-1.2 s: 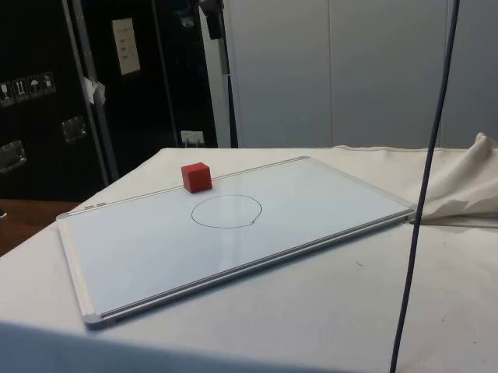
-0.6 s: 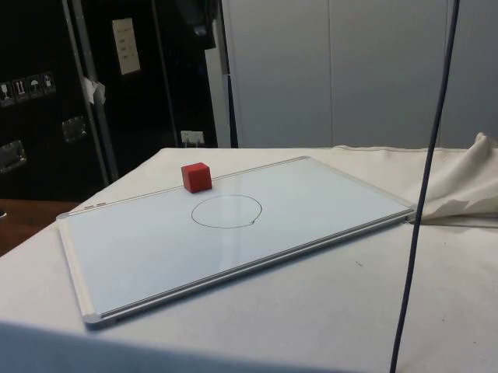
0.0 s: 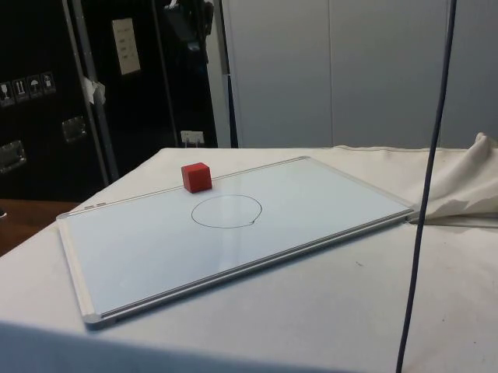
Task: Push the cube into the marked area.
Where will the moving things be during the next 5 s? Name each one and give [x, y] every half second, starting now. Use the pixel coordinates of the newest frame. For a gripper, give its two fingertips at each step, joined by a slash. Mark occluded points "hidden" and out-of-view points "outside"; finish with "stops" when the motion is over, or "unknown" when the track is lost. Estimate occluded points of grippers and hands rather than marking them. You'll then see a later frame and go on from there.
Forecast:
black robot gripper: [199, 64]/[203, 63] [188, 90]/[192, 89] [180, 108]/[184, 106] [179, 120]/[183, 119] [177, 124]/[181, 122] [177, 129]/[181, 127] [179, 140]/[183, 138] [185, 155]/[188, 153] [191, 172]/[195, 170] [193, 176]/[197, 174] [195, 180]/[199, 179]

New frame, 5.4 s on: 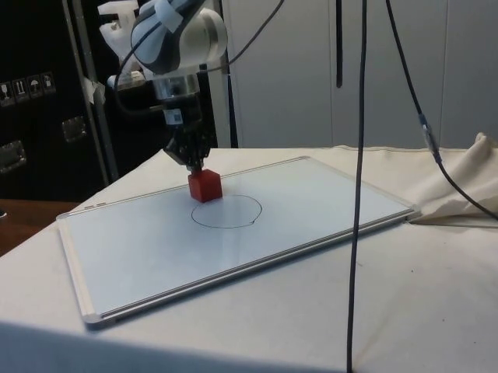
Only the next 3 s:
red cube: [205, 186] [216, 190] [218, 197] [217, 200] stops
black robot gripper: [197, 183]/[201, 182] [213, 183]/[217, 181] [220, 186]/[224, 184] [221, 178]/[224, 176] [220, 166]/[223, 166] [216, 159]/[219, 158] [211, 152]/[215, 151]

